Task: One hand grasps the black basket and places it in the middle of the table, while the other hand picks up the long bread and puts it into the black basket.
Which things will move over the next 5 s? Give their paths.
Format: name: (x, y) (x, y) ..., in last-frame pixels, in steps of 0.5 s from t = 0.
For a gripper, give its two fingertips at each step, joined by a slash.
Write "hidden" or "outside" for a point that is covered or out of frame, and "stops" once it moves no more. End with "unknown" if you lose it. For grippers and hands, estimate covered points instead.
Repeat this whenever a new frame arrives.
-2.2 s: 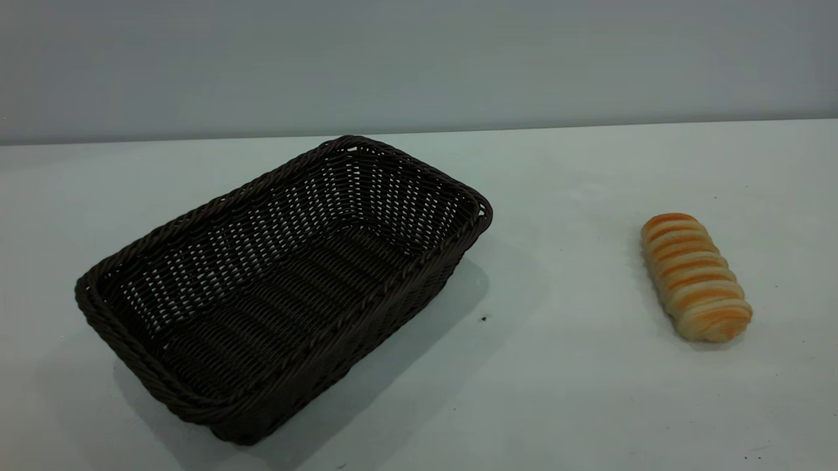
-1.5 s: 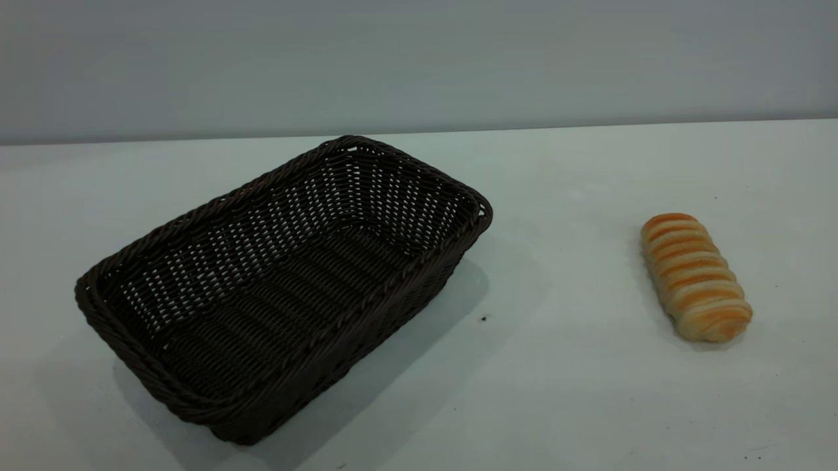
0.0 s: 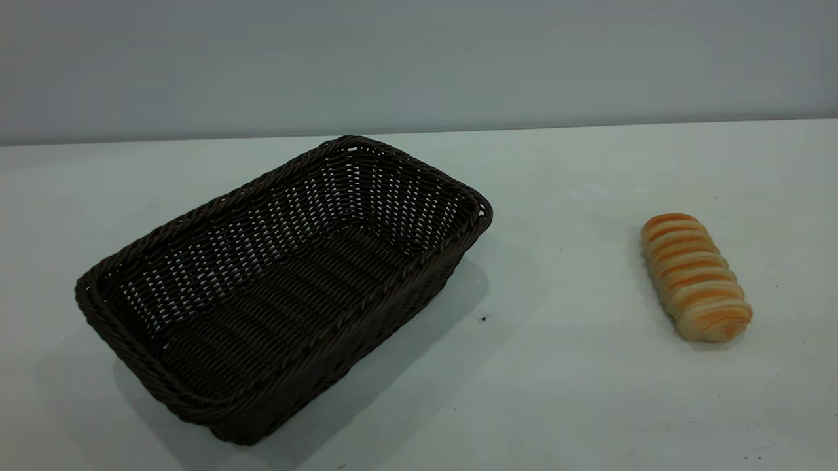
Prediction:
black wicker basket: (284, 289) (284, 289) (284, 289) (284, 289) (284, 289) (284, 289) (284, 289) (284, 289) (286, 290) (312, 277) (346, 259)
robot's left gripper: outside outside outside outside/(43, 56) outside/(33, 236) (3, 303)/(80, 266) (44, 330)/(114, 290) (57, 331)/(124, 292) (132, 394)/(191, 365) (158, 369)/(173, 362) (190, 275)/(204, 271)

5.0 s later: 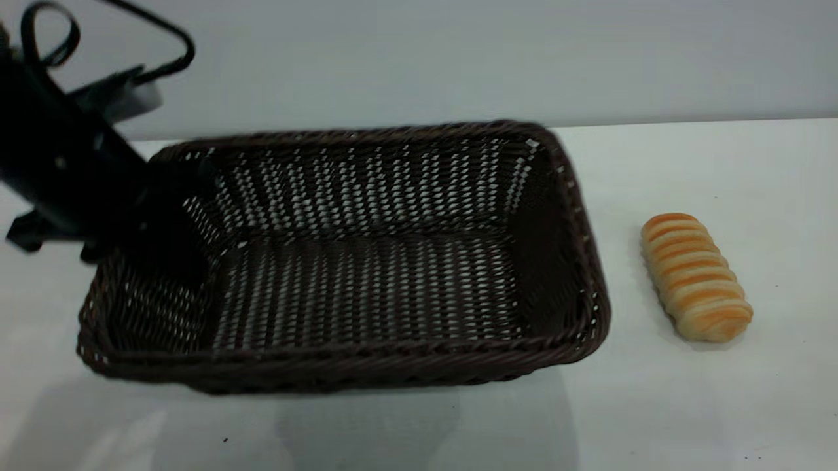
black wicker basket: (346, 259) (344, 276) (344, 291) (347, 299) (350, 306) stops
robot's left gripper: (190, 275)/(204, 271) (182, 290)/(196, 288) (204, 306)/(217, 304) (207, 317)/(225, 313) (181, 333)/(241, 319) (121, 233)/(187, 222) outside outside outside stops
robot's right gripper: outside outside outside outside outside outside outside (767, 132)/(830, 147) (698, 233)/(753, 240) (686, 282)/(738, 285) (685, 268)/(735, 267)

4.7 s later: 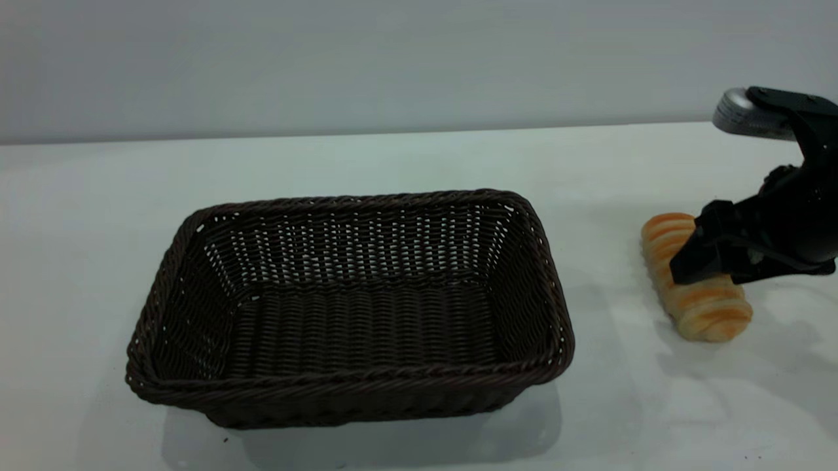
long striped bread: (695, 277) (697, 277) (689, 278) (573, 280) (458, 282) (375, 288) (377, 303) (380, 318) (381, 326) stops
robot's right gripper: (686, 276)/(738, 277) (684, 295)/(732, 294) (711, 321)/(723, 320) (725, 126)/(729, 126) (404, 174)/(408, 171) (389, 298)/(392, 295) (363, 282)/(371, 274) (340, 212)/(379, 175) outside outside outside

